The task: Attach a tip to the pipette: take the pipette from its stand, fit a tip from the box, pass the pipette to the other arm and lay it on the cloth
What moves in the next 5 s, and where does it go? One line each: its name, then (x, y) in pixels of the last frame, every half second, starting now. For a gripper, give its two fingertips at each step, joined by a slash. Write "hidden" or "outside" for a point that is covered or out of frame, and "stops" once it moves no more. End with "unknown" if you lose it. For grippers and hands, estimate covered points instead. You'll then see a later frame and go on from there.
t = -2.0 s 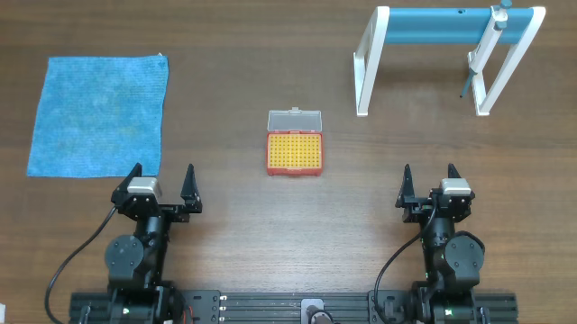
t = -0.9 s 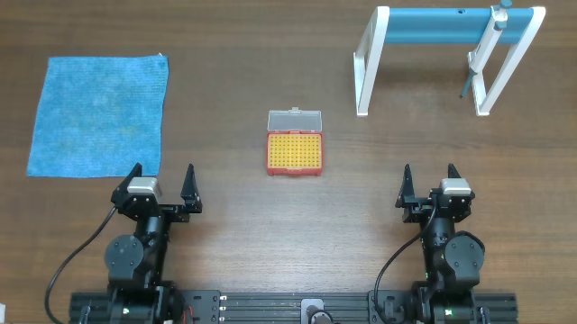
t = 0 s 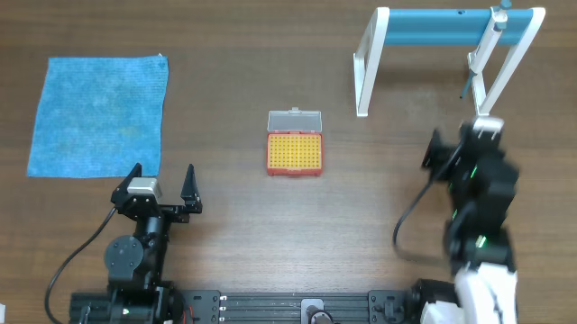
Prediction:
white and blue pipette: (487, 45) (487, 45) (487, 45) (487, 45) (439, 59) (358, 82) (278, 104) (283, 106) (283, 111) stops
right gripper: (436, 129)/(467, 122) (459, 73)/(495, 65) (467, 55)/(503, 51) (469, 50)/(499, 50) (424, 66)/(446, 65) (348, 93)/(363, 89) (271, 120)/(279, 112) (277, 121)/(284, 113) (277, 124)/(284, 117) stops

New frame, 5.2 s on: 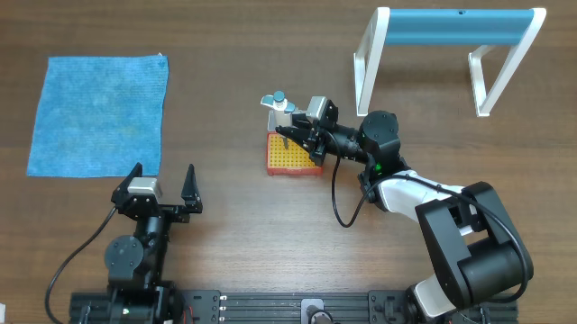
white and blue pipette: (281, 116) (286, 113) (285, 113) (285, 114) (285, 114) (286, 112) (281, 93) (272, 80) (267, 108) (267, 106) (268, 112)
yellow pipette tip: (288, 149) (288, 149) (288, 149) (288, 149) (288, 149) (288, 148) (284, 136) (277, 133) (273, 175) (271, 179) (274, 192)
left gripper: (139, 164)/(191, 164) (139, 164)/(191, 164) (139, 164)/(191, 164) (139, 164)/(191, 164) (139, 164)/(191, 164) (139, 164)/(191, 164) (139, 164)/(191, 164) (148, 163)/(193, 164) (191, 161)/(202, 164) (259, 99)/(269, 117) (275, 89)/(281, 95)
right gripper: (276, 130)/(283, 121) (279, 126)/(286, 119) (279, 126)/(286, 118) (279, 128)/(286, 120) (279, 127)/(286, 119) (279, 125)/(286, 117) (273, 108)/(281, 101) (264, 96)/(272, 89) (261, 124)/(268, 117) (261, 123)/(268, 116) (283, 122)/(284, 100)

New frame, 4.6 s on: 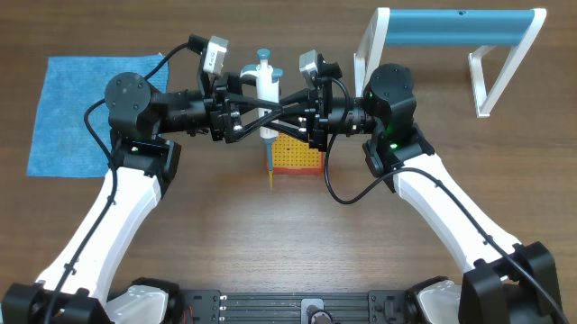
white and blue pipette: (267, 105) (268, 113) (177, 148) (131, 118) (128, 94) (134, 95) (140, 98) (145, 98) stops
yellow pipette tip: (270, 180) (275, 194) (192, 240) (122, 191) (123, 158) (131, 158) (134, 159) (137, 159) stops
left gripper: (273, 86)/(282, 108) (275, 90)/(281, 92) (170, 133)/(187, 132) (124, 106)/(143, 109) (121, 78)/(138, 79) (115, 80)/(150, 79) (109, 95)/(159, 97) (104, 115)/(166, 123) (115, 140)/(181, 151) (129, 162)/(183, 161) (128, 165)/(181, 161)
right gripper: (261, 123)/(268, 116) (288, 121)/(288, 95) (322, 81)/(336, 107) (428, 164)/(488, 176) (402, 162)/(457, 162) (386, 161)/(435, 158) stops

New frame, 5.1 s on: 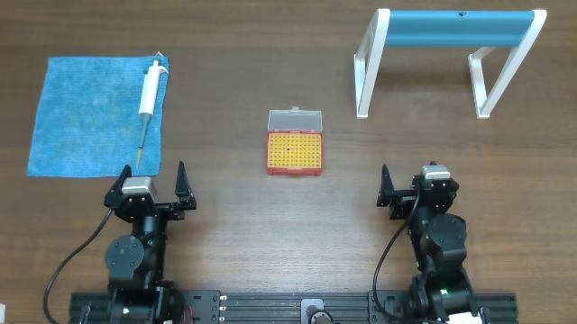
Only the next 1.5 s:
right gripper: (385, 164)/(433, 161) (404, 164)/(456, 164) stops

